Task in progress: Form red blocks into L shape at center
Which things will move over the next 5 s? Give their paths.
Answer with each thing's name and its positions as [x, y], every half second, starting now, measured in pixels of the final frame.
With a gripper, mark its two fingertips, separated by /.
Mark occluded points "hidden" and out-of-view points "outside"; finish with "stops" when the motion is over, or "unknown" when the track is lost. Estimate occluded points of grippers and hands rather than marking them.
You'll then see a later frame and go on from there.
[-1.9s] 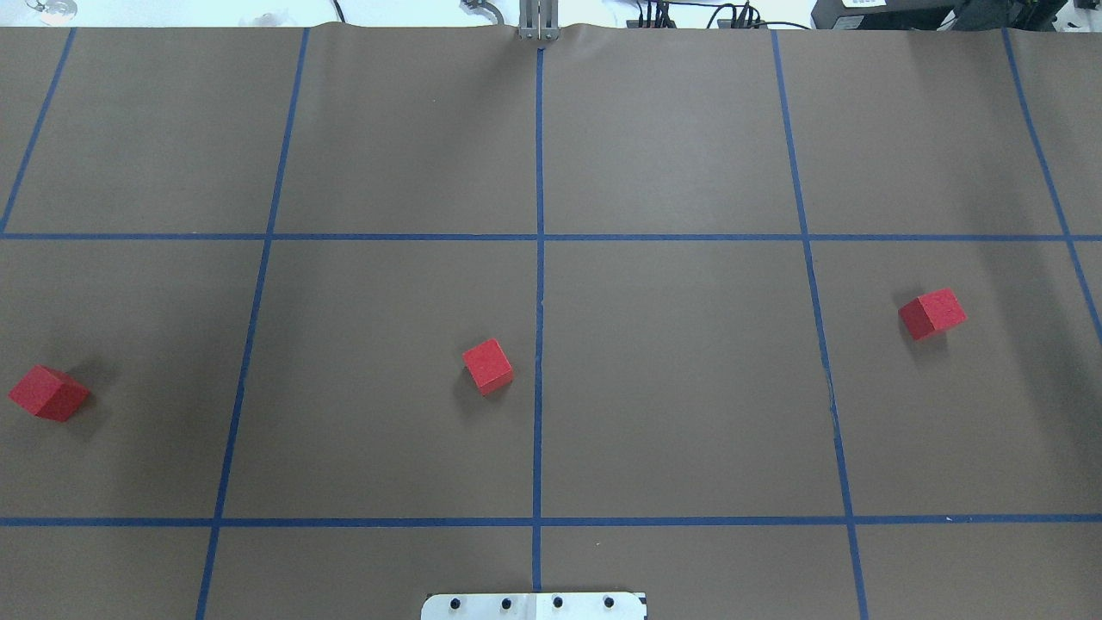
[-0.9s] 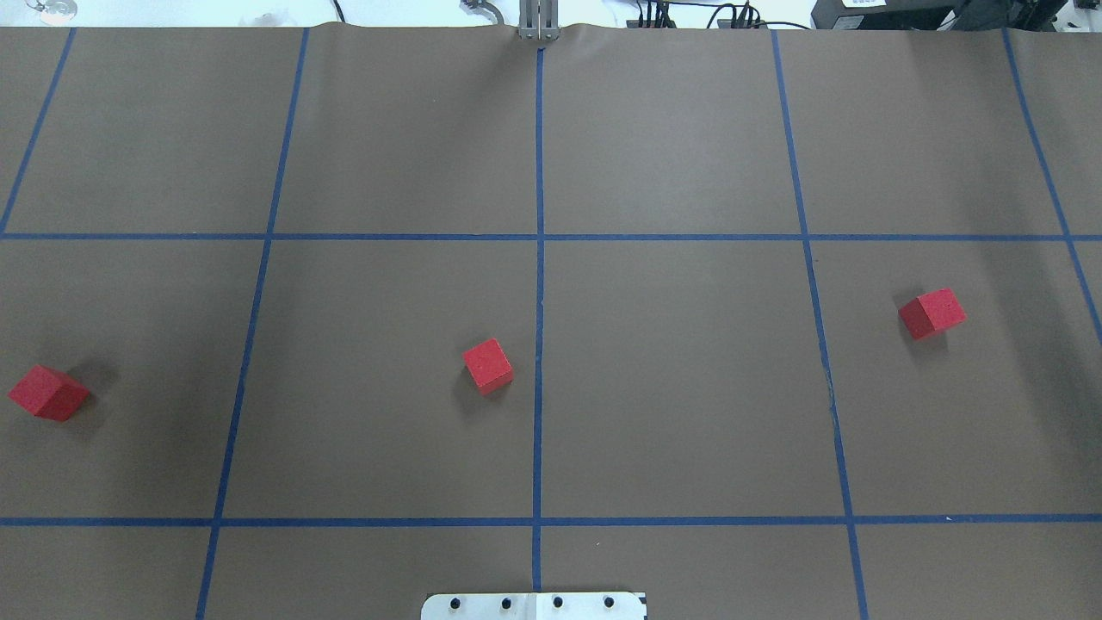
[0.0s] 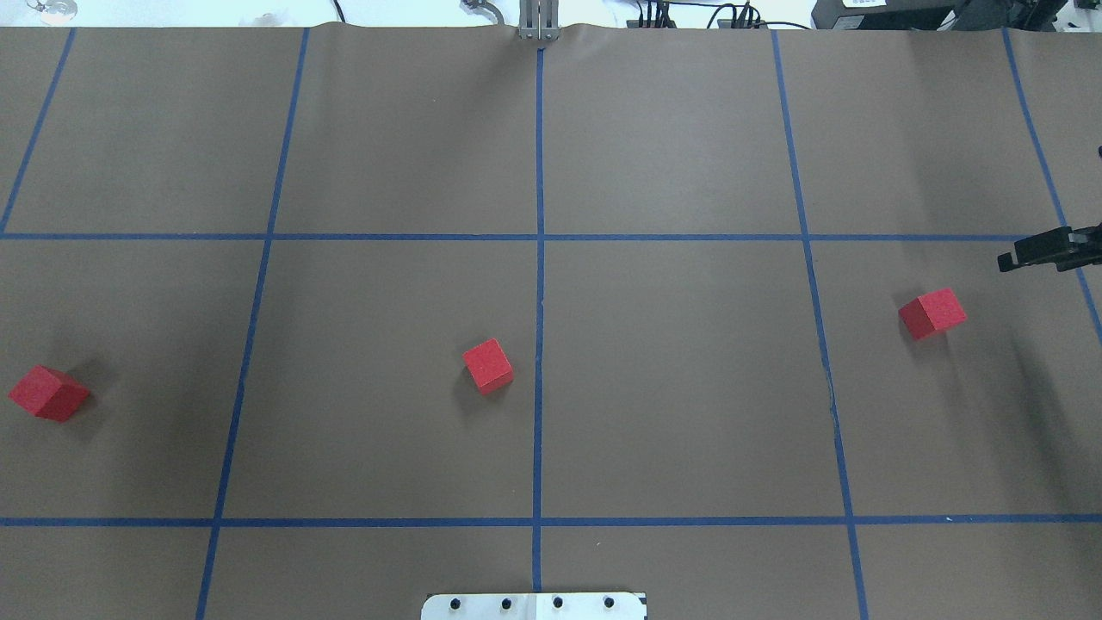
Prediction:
red cube: [932, 313] [932, 313] [931, 314] [927, 315] [896, 291] [749, 270] [612, 293] [544, 300] [538, 311] stops
robot's left gripper: outside outside outside outside outside outside outside outside outside outside [77, 207]/[138, 187]
robot's right gripper: [1002, 265]/[1056, 264] [947, 296]/[1000, 293] [926, 313]/[975, 307] [918, 323]/[956, 317] [890, 302]/[922, 298] [736, 264]/[770, 270] [591, 292]/[629, 299] [526, 299]/[564, 306] [523, 313]/[560, 320] [510, 310]/[572, 318] [611, 243]/[675, 252]

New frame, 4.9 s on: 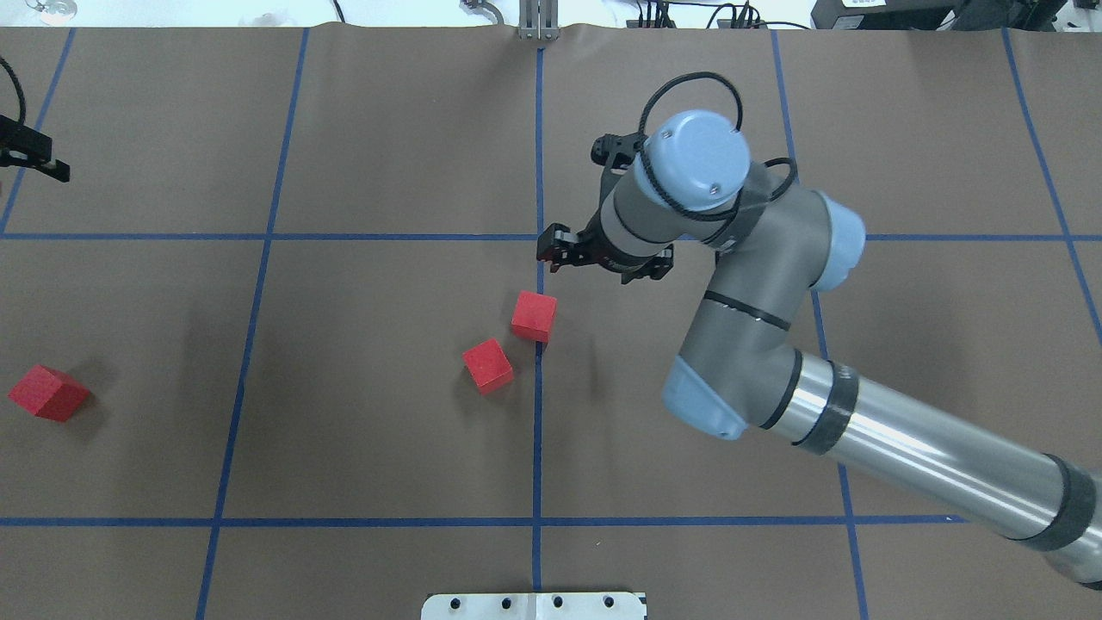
red cube: [487, 365] [487, 365] [487, 365] [487, 365] [487, 365] [487, 364] [492, 349] [511, 309] [530, 270] [536, 254] [540, 268]
robot's left gripper: [17, 193]/[80, 179] [240, 258]/[300, 228] [415, 363]/[481, 338] [464, 393]/[529, 370] [462, 387]/[525, 365] [461, 385]/[518, 365] [473, 352]/[509, 338] [496, 301]/[534, 287] [522, 261]/[560, 255] [520, 257]/[557, 255] [527, 274]/[563, 273]
robot's right gripper: [567, 263]/[631, 273] [707, 215]/[771, 221] [750, 201]/[813, 206] [754, 202]/[817, 207] [755, 202]/[818, 207] [755, 202]/[818, 207] [755, 202]/[818, 207] [765, 207]/[829, 212] [772, 210]/[835, 215] stops

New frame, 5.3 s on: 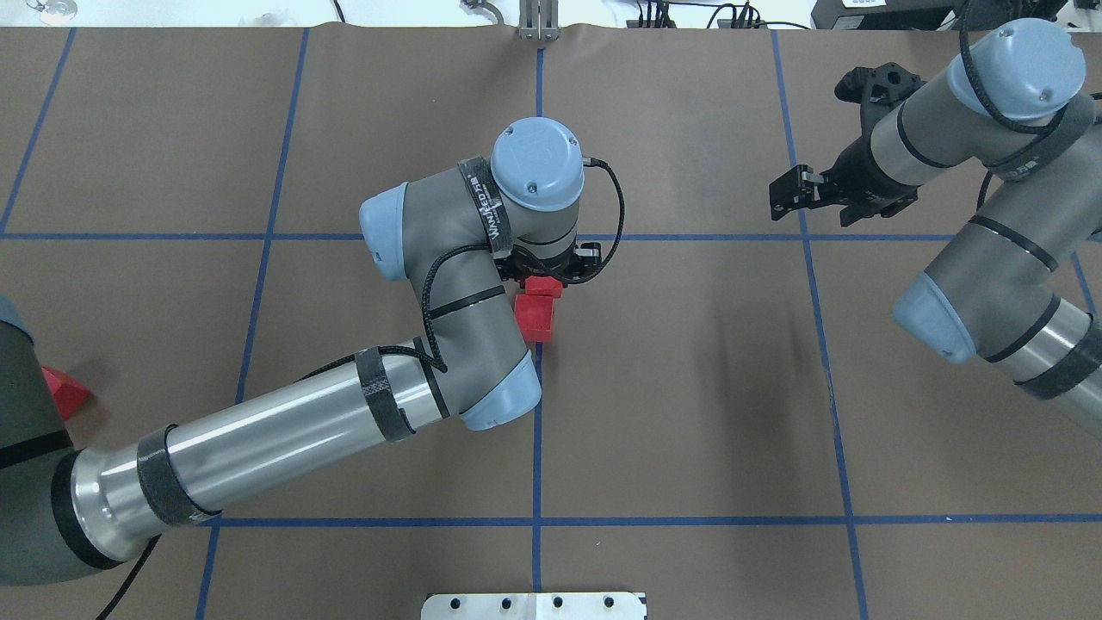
robot's left gripper: [529, 282]/[565, 282] [526, 285]/[562, 285] [523, 286]/[559, 285] [520, 284]/[556, 283] [514, 283]/[550, 283] [515, 284]/[550, 283] [509, 285]/[557, 284] [479, 260]/[544, 257] [290, 281]/[357, 293] [51, 285]/[110, 321] [7, 317]/[58, 355]

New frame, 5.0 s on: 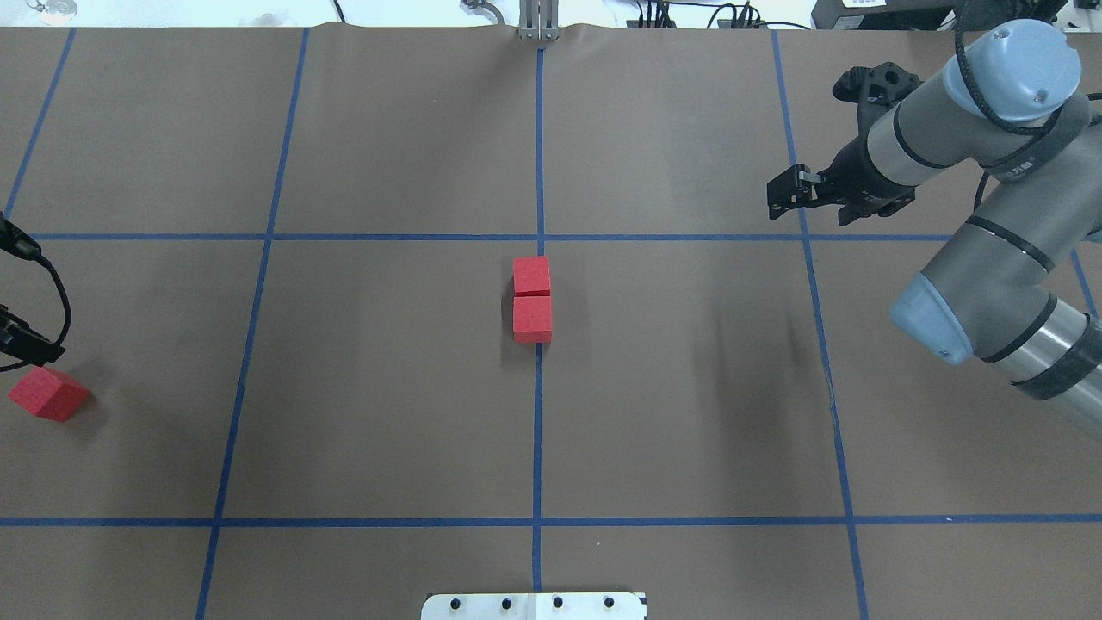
red cube: [50, 393] [50, 393] [50, 393] [50, 393] [53, 394] [93, 373] [194, 323] [331, 300] [415, 261] [451, 259] [484, 264]
robot's left gripper: [7, 316]/[58, 355] [7, 341]/[57, 377] [31, 364]/[78, 398] [36, 374]/[82, 408] [44, 380]/[77, 403] [75, 367]/[108, 382] [173, 321]/[215, 313] [317, 310]/[352, 285] [403, 274]/[427, 244] [437, 276]/[455, 243] [469, 281]/[480, 247]

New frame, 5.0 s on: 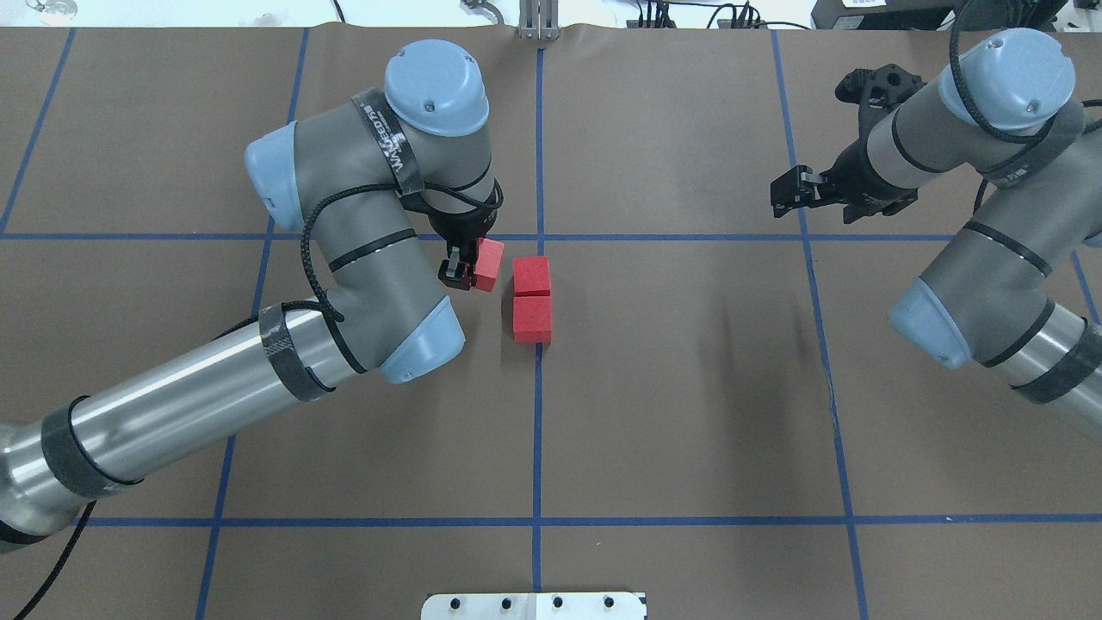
red cube: [484, 263] [492, 269] [487, 265] [487, 268] [488, 269] [490, 270] [492, 272] [495, 276] stops
robot's left gripper: [469, 281]/[480, 247] [483, 287]/[489, 252] [479, 287]/[479, 252] [478, 290]/[477, 256] [486, 287]/[485, 253] [488, 290]/[487, 256] [490, 293]/[489, 259] [490, 295]/[490, 261] [492, 298]/[492, 264] [493, 300]/[493, 266] [497, 315]/[499, 257]

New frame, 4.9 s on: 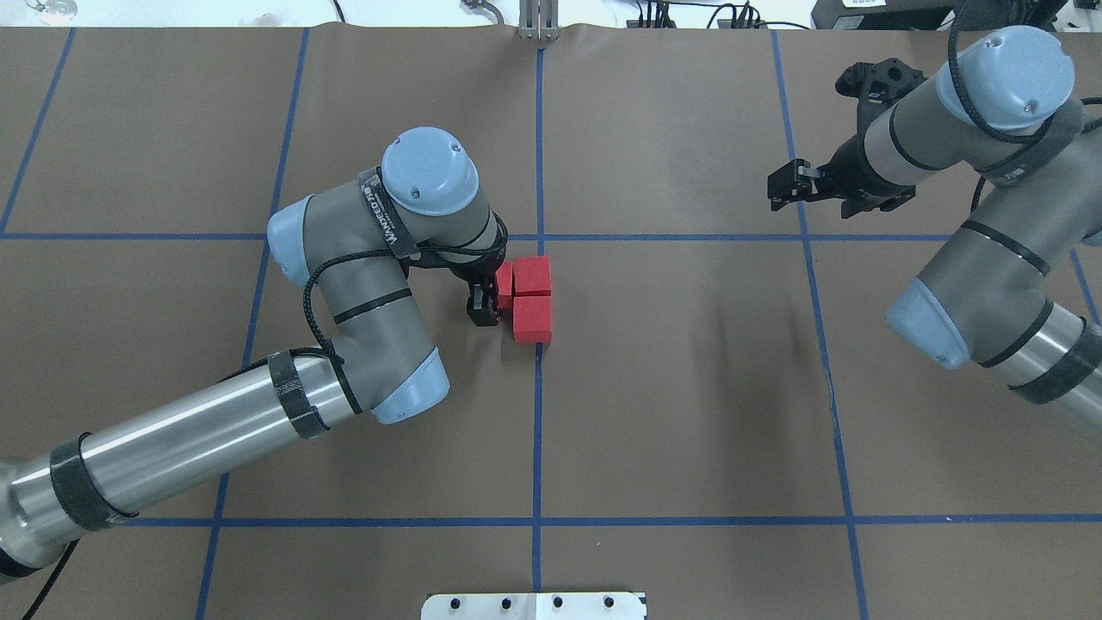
robot's left gripper: [497, 311]/[498, 262] [498, 313]/[500, 254] [410, 343]/[424, 281] [265, 386]/[310, 329] [84, 358]/[148, 321] outside outside outside outside outside outside
robot's right gripper: [776, 205]/[841, 211] [774, 203]/[839, 210] [775, 203]/[839, 209] [810, 192]/[876, 200] [958, 161]/[1026, 169] outside outside outside outside outside outside

